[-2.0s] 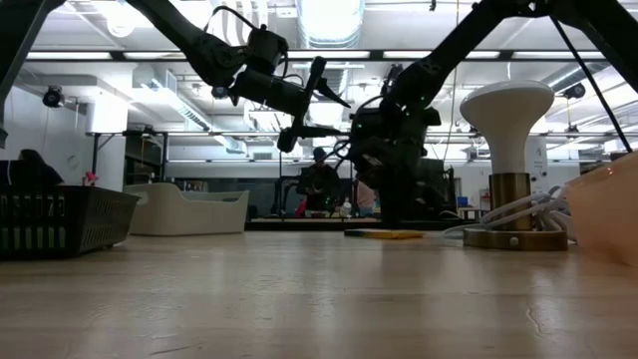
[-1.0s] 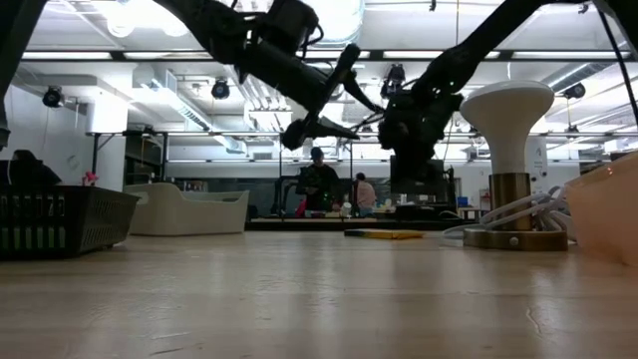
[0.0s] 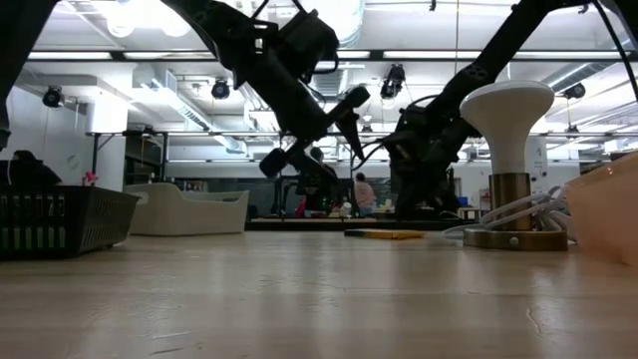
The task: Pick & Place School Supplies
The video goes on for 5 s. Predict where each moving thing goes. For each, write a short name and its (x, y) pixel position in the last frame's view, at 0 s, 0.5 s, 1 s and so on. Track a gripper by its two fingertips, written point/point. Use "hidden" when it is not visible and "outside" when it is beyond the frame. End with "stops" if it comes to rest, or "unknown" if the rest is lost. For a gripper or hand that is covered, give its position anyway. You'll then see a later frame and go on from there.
robot's left gripper: (337, 179)/(360, 158) (337, 181)/(361, 160) (338, 181)/(362, 160) (338, 181)/(362, 160) (337, 181)/(361, 160) (337, 182)/(361, 162) (332, 187)/(357, 167) (343, 206)/(367, 184) stops
robot's right gripper: (396, 210)/(396, 210) (393, 204)/(393, 204) (392, 205)/(392, 205) (395, 213)/(395, 213) (397, 225)/(397, 225) (397, 232)/(397, 232) (394, 230)/(394, 230) (395, 231)/(395, 231) (395, 221)/(395, 221) (399, 225)/(399, 225) (407, 232)/(407, 232)

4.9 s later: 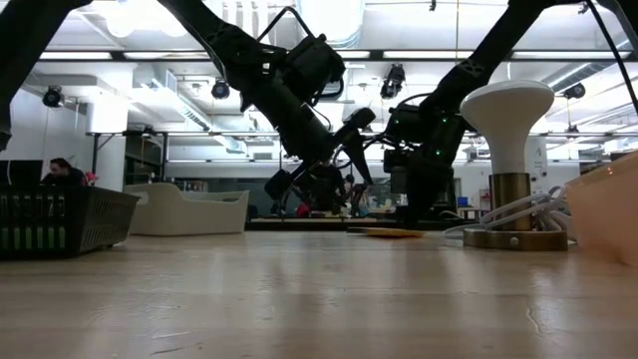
robot's left gripper: (343, 203)/(367, 181) (344, 203)/(367, 181) (350, 211)/(373, 189) (360, 209)/(385, 191) (353, 220)/(379, 201) (348, 228)/(372, 210) (357, 233)/(380, 214) (363, 224)/(386, 204) (366, 235)/(388, 215) (370, 232)/(384, 221) (372, 229)/(382, 223)

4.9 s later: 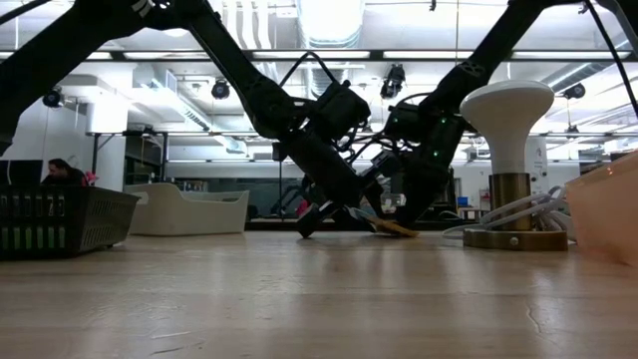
robot's left gripper: (372, 229)/(382, 222) (373, 229)/(382, 222) (378, 205)/(386, 199) (387, 166)/(390, 164) (387, 176)/(389, 174) (378, 186)/(384, 180) (378, 186)/(384, 179) (376, 188)/(386, 177) (374, 192)/(390, 172) (362, 196)/(377, 178) (361, 196)/(375, 178)
robot's right gripper: (402, 231)/(402, 231) (401, 191)/(401, 191) (415, 165)/(415, 165) (421, 167)/(421, 167) (422, 182)/(422, 182) (428, 232)/(428, 232) (425, 222)/(425, 222) (425, 222)/(425, 222) (415, 215)/(415, 215) (408, 215)/(408, 215) (408, 231)/(408, 231)

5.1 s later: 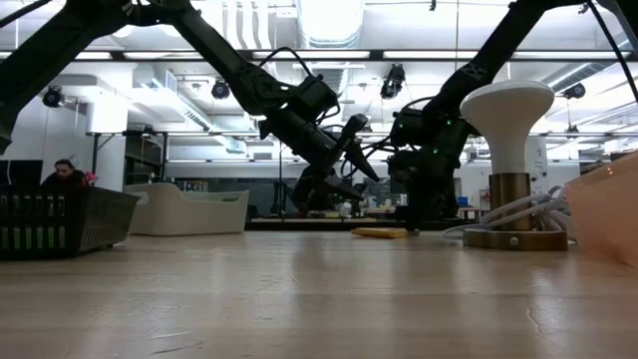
flat yellow school supply pack: (384, 232) (386, 225) (386, 225) (386, 225) (386, 226) (388, 222) (390, 217) (391, 216) (391, 217) (392, 215) (393, 213)
robot's left gripper: (361, 196)/(375, 178) (358, 200)/(373, 181) (356, 212)/(371, 194) (359, 211)/(374, 194) (359, 215)/(372, 203) (362, 216)/(375, 204) (363, 218)/(378, 206) (378, 213)/(393, 200) (377, 213)/(387, 205) (379, 211)/(384, 208) (379, 211)/(383, 208)
robot's right gripper: (408, 231)/(408, 231) (411, 232)/(411, 232) (412, 232)/(412, 232) (411, 232)/(411, 232) (411, 232)/(411, 232) (411, 232)/(411, 232) (410, 234)/(410, 234) (409, 234)/(409, 234) (409, 234)/(409, 234) (409, 233)/(409, 233) (421, 206)/(421, 206)

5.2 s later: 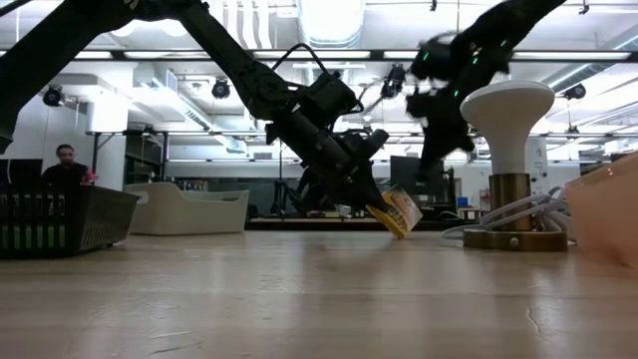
flat yellow school supply pack: (394, 211) (398, 187) (393, 136) (389, 85) (427, 15) (472, 0) hidden hidden (636, 92) (636, 90) hidden
robot's left gripper: (379, 211)/(382, 209) (385, 186)/(388, 183) (402, 112)/(404, 110) (375, 81)/(378, 79) (402, 1)/outside outside outside (587, 17)/(598, 5) outside outside (595, 75)/(621, 60)
robot's right gripper: (420, 174)/(420, 174) (434, 125)/(434, 125) (437, 121)/(437, 121) (450, 93)/(450, 93) (459, 93)/(459, 93) (463, 99)/(463, 99) (464, 108)/(464, 108) (476, 142)/(476, 142) (482, 152)/(482, 152) (479, 150)/(479, 150) (476, 150)/(476, 150)

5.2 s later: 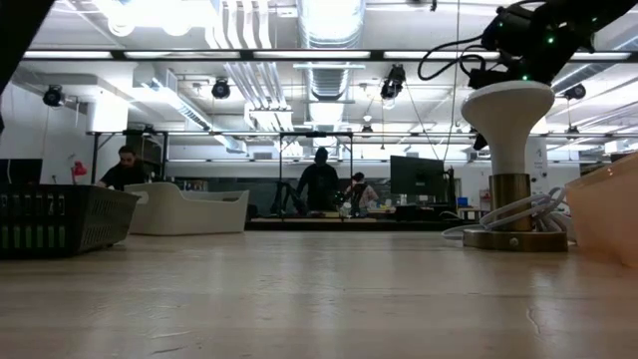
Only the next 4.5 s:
robot's left gripper: outside outside outside (279, 4)/outside (207, 50)/(204, 46) (171, 77)/(163, 73) (164, 98)/(156, 94) (164, 98)/(156, 94) (163, 108)/(155, 104) (156, 135)/(148, 131)
robot's right gripper: (475, 149)/(475, 149) (444, 65)/(444, 65) outside outside outside outside outside outside outside outside

